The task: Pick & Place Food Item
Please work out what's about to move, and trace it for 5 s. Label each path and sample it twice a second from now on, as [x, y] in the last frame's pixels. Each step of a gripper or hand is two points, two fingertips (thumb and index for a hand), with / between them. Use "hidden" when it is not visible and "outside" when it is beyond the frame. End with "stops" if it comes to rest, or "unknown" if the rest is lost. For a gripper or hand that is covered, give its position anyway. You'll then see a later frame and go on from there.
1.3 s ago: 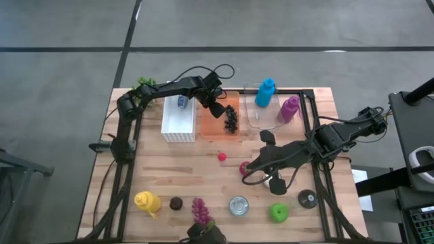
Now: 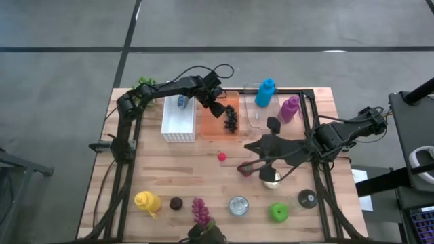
dark red fruit: hidden hidden hidden hidden hidden hidden hidden hidden [210, 26] hidden [214, 79]
robot's left gripper: [213, 107]/[219, 113] [213, 107]/[219, 112] [213, 108]/[219, 113] [211, 105]/[221, 113] [210, 93]/[219, 102] [202, 89]/[211, 101] [190, 100]/[199, 113] [181, 108]/[189, 121] [182, 108]/[189, 121] [186, 111]/[192, 124] [189, 118]/[193, 133]
robot's right gripper: [245, 147]/[245, 147] [245, 148]/[245, 148] [245, 148]/[245, 148] [245, 148]/[245, 148] [245, 148]/[245, 148] [245, 148]/[245, 148] [245, 148]/[245, 148] [245, 148]/[245, 148] [245, 148]/[245, 148] [245, 147]/[245, 147] [270, 122]/[270, 122]

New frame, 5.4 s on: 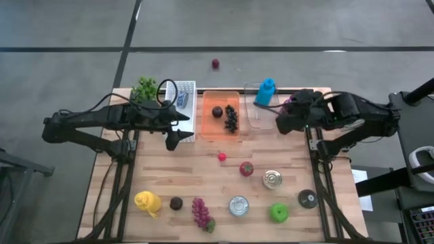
dark red fruit: [216, 64] [219, 47] [225, 33] [230, 29] stops
robot's right gripper: [285, 107]/[285, 107] [288, 108]/[288, 108] [296, 104]/[296, 104] [289, 106]/[293, 104] [292, 100]/[299, 99] [292, 98]/[298, 97] [293, 99]/[298, 98] [293, 99]/[297, 99] stops

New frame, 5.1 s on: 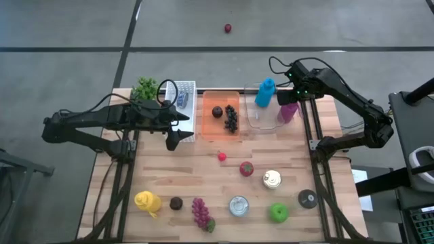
purple bottle: [288, 110] [289, 105] [290, 100] [288, 97] [284, 95] [281, 96] [277, 99] [277, 102] [274, 104] stops
robot's right gripper: [292, 99]/[294, 99] [292, 95]/[295, 95] [297, 89]/[299, 89] [298, 82]/[300, 81] [295, 83]/[298, 82] [289, 87]/[291, 86] [284, 92]/[286, 91] [284, 93]/[286, 92] [280, 96]/[282, 94] stops

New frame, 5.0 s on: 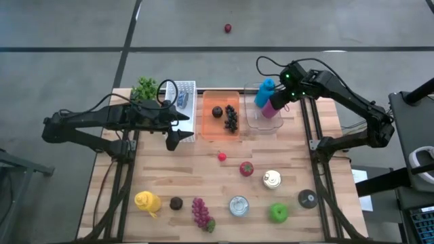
robot's left gripper: [189, 119]/[193, 134] [189, 119]/[193, 134] [190, 119]/[193, 134] [189, 119]/[193, 134] [189, 119]/[193, 134] [189, 119]/[193, 134] [188, 120]/[193, 135] [194, 123]/[195, 140] [199, 138]/[197, 157] [194, 153]/[193, 170] [187, 168]/[188, 185]
robot's right gripper: [280, 98]/[282, 97] [279, 98]/[281, 97] [279, 101]/[282, 100] [279, 100]/[282, 98] [277, 100]/[282, 97] [277, 90]/[281, 88] [276, 93]/[278, 91] [268, 114]/[268, 112] [264, 127]/[265, 125] [264, 129]/[265, 127] [265, 130]/[265, 128]

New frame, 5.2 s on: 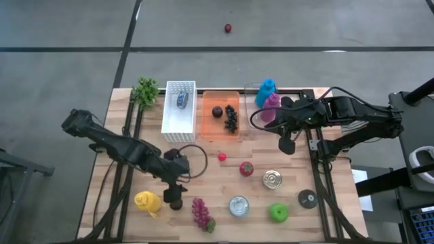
human hand: outside outside outside outside outside outside [226, 14]/[230, 18] [224, 26]/[229, 29] outside outside outside
robot's left gripper: [185, 173]/[187, 190] [168, 180]/[173, 196] [137, 190]/[149, 202] [136, 192]/[147, 206] [136, 194]/[143, 204] [139, 198]/[141, 202] [138, 197]/[141, 201] [138, 197]/[141, 200] [139, 197]/[140, 199] [139, 196]/[140, 197] [135, 191]/[136, 193]

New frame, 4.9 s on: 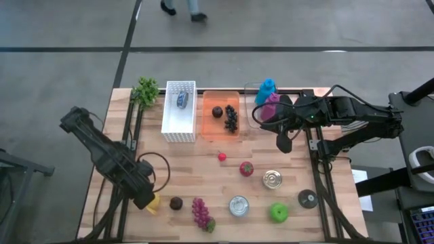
yellow bottle: [147, 199] [151, 190] [174, 168] [189, 168] [204, 168] [209, 169] [208, 171] [207, 173] [203, 173] stops
robot's left gripper: [135, 192]/[136, 194] [139, 181]/[140, 183] [161, 162]/[162, 164] [184, 156]/[185, 157] [198, 157]/[198, 159] [198, 159]/[199, 161] [198, 161]/[199, 163] [198, 161]/[199, 165] [198, 160]/[200, 166] [191, 154]/[193, 163] [176, 155]/[179, 164]

